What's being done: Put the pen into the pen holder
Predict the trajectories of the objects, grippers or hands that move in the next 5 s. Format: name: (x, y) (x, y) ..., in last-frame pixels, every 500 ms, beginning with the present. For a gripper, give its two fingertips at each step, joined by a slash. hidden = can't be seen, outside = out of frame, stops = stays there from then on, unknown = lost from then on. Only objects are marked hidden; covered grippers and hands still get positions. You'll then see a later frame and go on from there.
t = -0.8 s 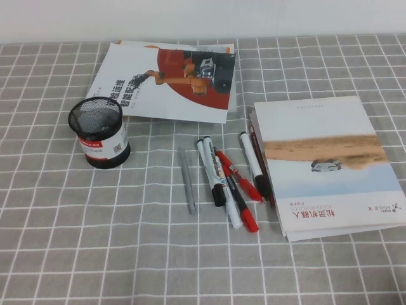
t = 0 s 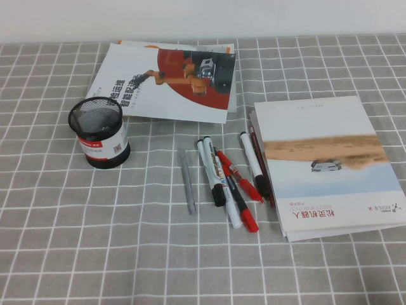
white marker with black cap: (214, 171) (214, 171) (214, 171) (214, 171) (214, 171) (214, 171) (214, 171) (208, 164) (179, 129) (124, 79) (86, 76)
robot's right gripper: outside outside outside outside (320, 159)/(320, 159) (229, 154)/(235, 151) (202, 174)/(218, 166) (213, 174)/(218, 172) (160, 146)/(167, 145) (113, 71)/(119, 69) (84, 90)/(91, 88)

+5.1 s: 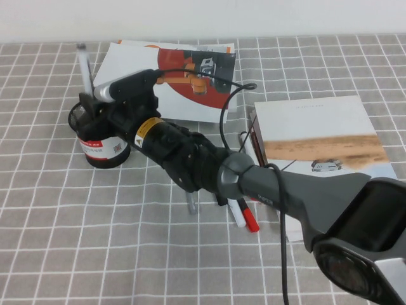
white marker with black cap: (88, 87) (99, 105) (106, 116) stops
robot's right gripper: (84, 97)/(94, 93) (77, 64)/(79, 63) (164, 110)/(164, 110) (270, 196)/(270, 196) outside outside outside outside outside stops

